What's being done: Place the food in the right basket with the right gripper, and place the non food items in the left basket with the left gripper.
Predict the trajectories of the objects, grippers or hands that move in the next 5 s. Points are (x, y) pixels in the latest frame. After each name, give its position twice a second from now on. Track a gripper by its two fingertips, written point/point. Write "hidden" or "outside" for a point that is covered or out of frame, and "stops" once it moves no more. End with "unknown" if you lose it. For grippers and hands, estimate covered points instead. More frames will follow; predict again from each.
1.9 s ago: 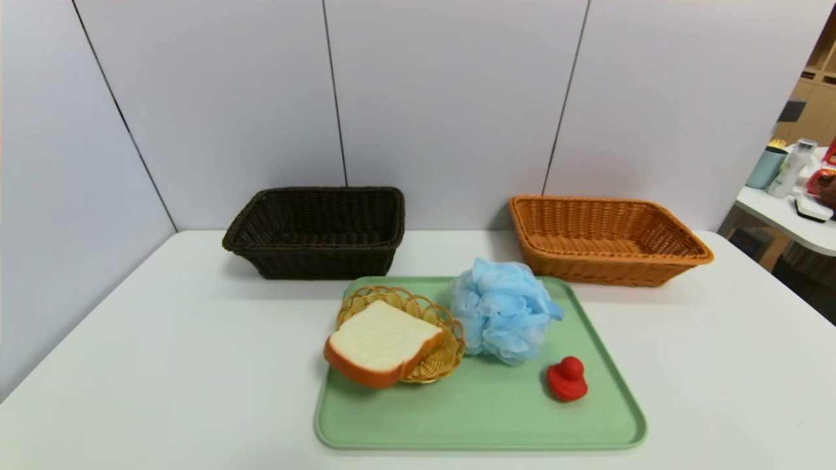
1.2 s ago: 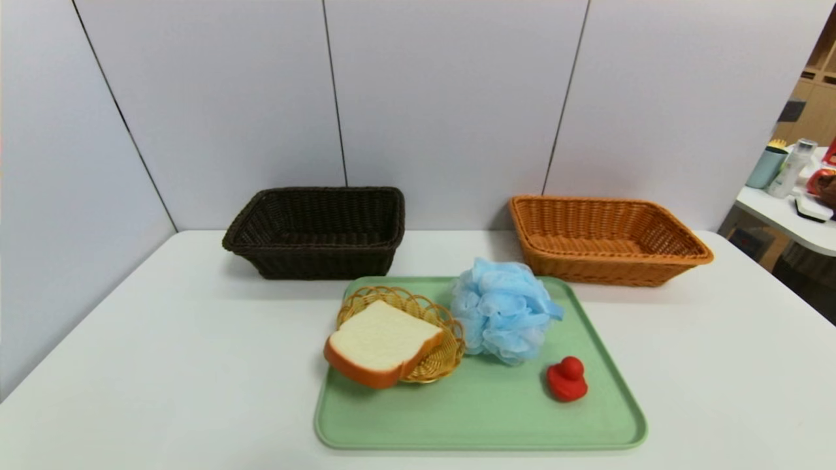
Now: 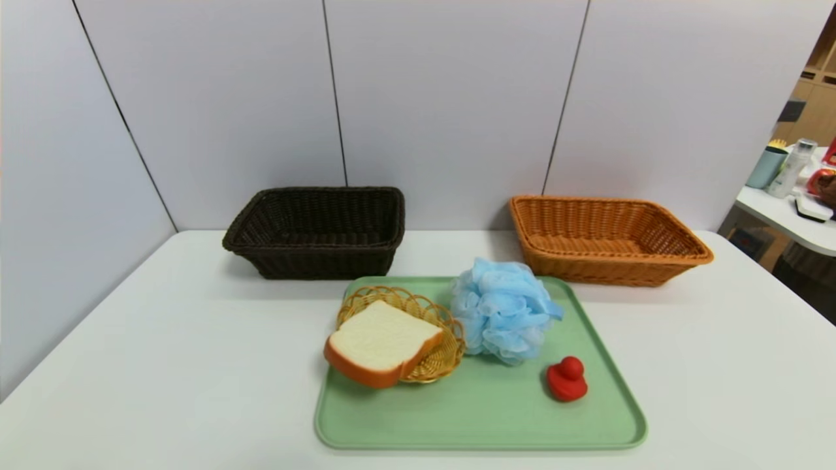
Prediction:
robot's left gripper: outside outside/(5, 253) (49, 275)/(128, 272) (147, 282)/(221, 282) (184, 315)/(254, 320) (184, 317)/(254, 324) (179, 320)/(250, 328) (175, 321)/(246, 329) (170, 326)/(241, 336) (170, 326)/(241, 337) (169, 332)/(240, 343)
robot's right gripper: outside outside outside (745, 296)/(818, 281) (674, 332)/(738, 309) (617, 389)/(671, 345) (583, 428)/(632, 375) (548, 398)/(595, 344) (564, 392)/(610, 339) (568, 412)/(611, 355) (564, 415)/(605, 357)

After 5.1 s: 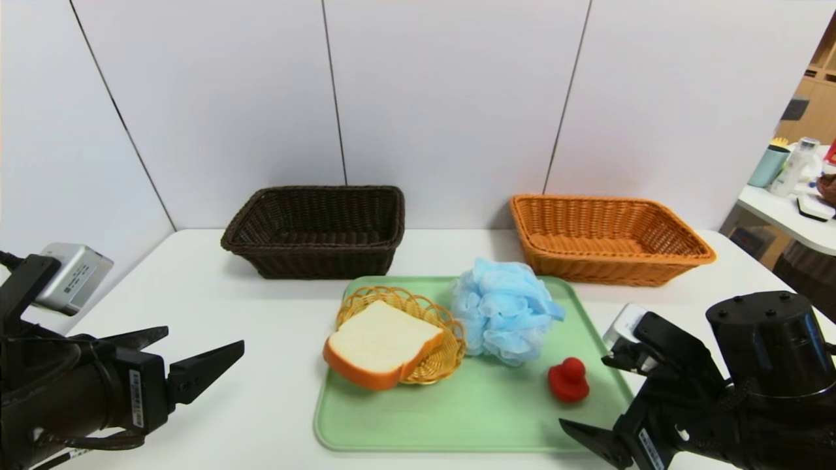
red rubber duck: (567, 380) (567, 380) (567, 380) (567, 380) (567, 380) (568, 374) (568, 369) (568, 343) (576, 275) (565, 198) (492, 162)
robot's left gripper: (168, 332)/(240, 343) (168, 336)/(239, 348) (166, 338)/(237, 350) (166, 338)/(237, 350) (165, 340)/(236, 352) (165, 340)/(236, 353) (165, 340)/(236, 352) (165, 340)/(236, 353) (165, 338)/(236, 351) (168, 339)/(239, 354) (166, 346)/(236, 361)
robot's right gripper: (563, 415)/(604, 358) (553, 409)/(593, 354) (543, 394)/(583, 341) (543, 399)/(582, 347) (542, 396)/(581, 344) (553, 378)/(570, 356) (556, 374)/(569, 357) (557, 344)/(571, 327) (564, 274)/(580, 258) (551, 197)/(568, 183) (472, 163)/(489, 150)

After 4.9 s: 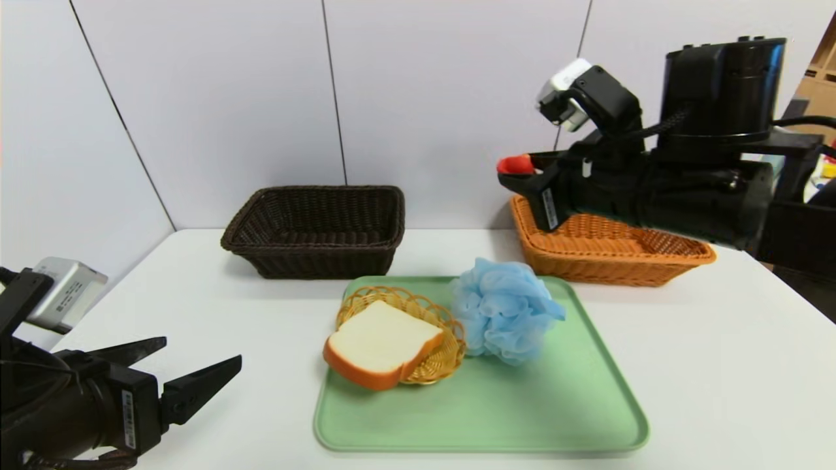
red rubber duck: (516, 166) (429, 154) (374, 154) (368, 202) (365, 217) (363, 224) stops
robot's left gripper: (167, 343)/(238, 359) (161, 355)/(232, 372) (163, 353)/(234, 370) (177, 349)/(247, 365) (178, 351)/(248, 368) (180, 349)/(250, 365) (180, 350)/(250, 367) (183, 347)/(252, 365) (184, 347)/(252, 365) (185, 350)/(254, 369) (187, 351)/(255, 373)
robot's right gripper: (497, 169)/(515, 156) (412, 156)/(429, 144) (365, 162)/(380, 151) (362, 209)/(375, 199) (355, 222)/(381, 201) (357, 220)/(395, 191) (387, 247)/(428, 202) (429, 213)/(477, 158) (480, 206)/(532, 151) (501, 225)/(553, 172) (491, 212)/(549, 159)

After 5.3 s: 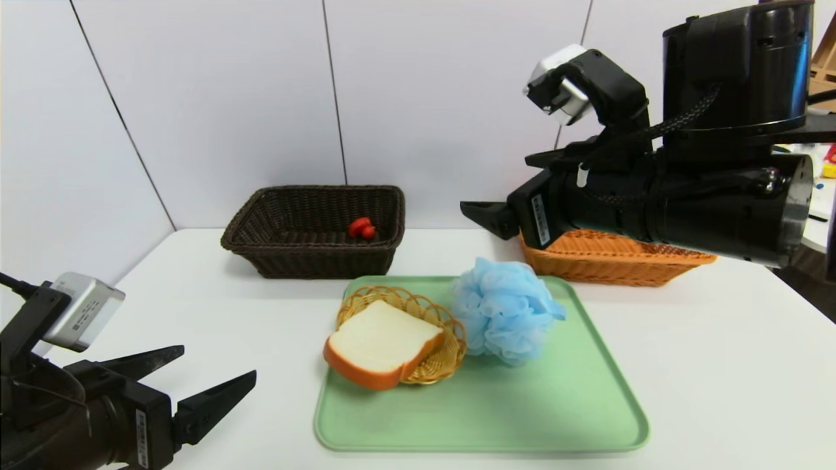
robot's left gripper: (184, 352)/(252, 374) (182, 353)/(250, 376) (183, 352)/(251, 375) (184, 353)/(252, 375) (196, 345)/(262, 367) stops
robot's right gripper: (469, 197)/(534, 157) (478, 210)/(545, 175) (473, 233)/(537, 202) (466, 246)/(528, 218) (465, 258)/(526, 230) (465, 274)/(525, 248) (464, 290)/(523, 267) (459, 301)/(518, 279) (462, 305)/(512, 285) (484, 295)/(492, 292) (488, 290)/(491, 289)

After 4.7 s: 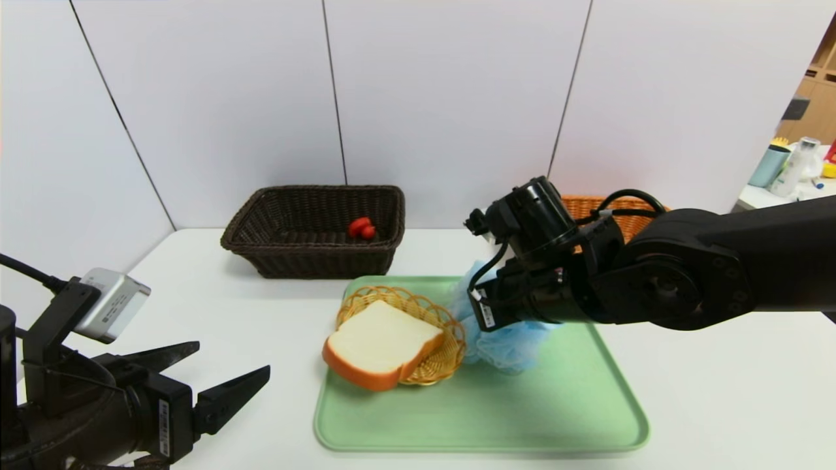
blue bath pouf: (500, 317) (507, 312) (513, 290) (493, 228) (473, 166) (442, 128) (388, 134) (366, 190) (363, 205) (358, 217) (361, 219)
robot's right gripper: (487, 293)/(489, 292) (491, 285)/(494, 284) (501, 262)/(504, 261) (510, 214)/(514, 213) (482, 135)/(485, 134) (438, 90)/(442, 89) (384, 117)/(387, 115) (366, 167)/(369, 165) (363, 184)/(369, 180) (349, 194)/(382, 172) (342, 189)/(388, 158)

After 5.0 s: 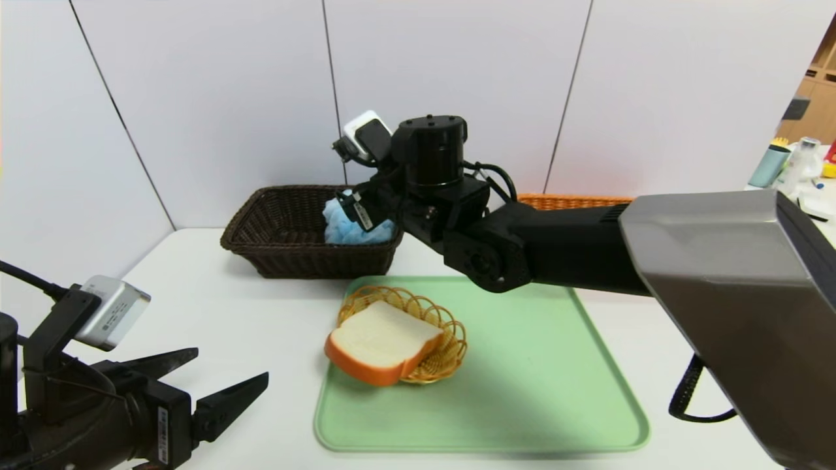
robot's left gripper: (199, 353)/(265, 375) (208, 341)/(272, 365) (214, 334)/(276, 362) (213, 332)/(275, 366) (237, 357)/(293, 416) (261, 360)/(306, 445) (282, 341)/(319, 436) (306, 325)/(340, 420) (316, 329)/(349, 423) (325, 321)/(359, 412) (303, 320)/(340, 414)
robot's right gripper: (342, 189)/(388, 158) (399, 251)/(448, 205) (552, 289)/(615, 235) (664, 289)/(749, 245) (708, 311)/(801, 268) (721, 316)/(817, 274) (725, 319)/(822, 275) (730, 321)/(828, 278) (731, 327)/(828, 284) (726, 341)/(820, 297) (718, 338)/(810, 293)

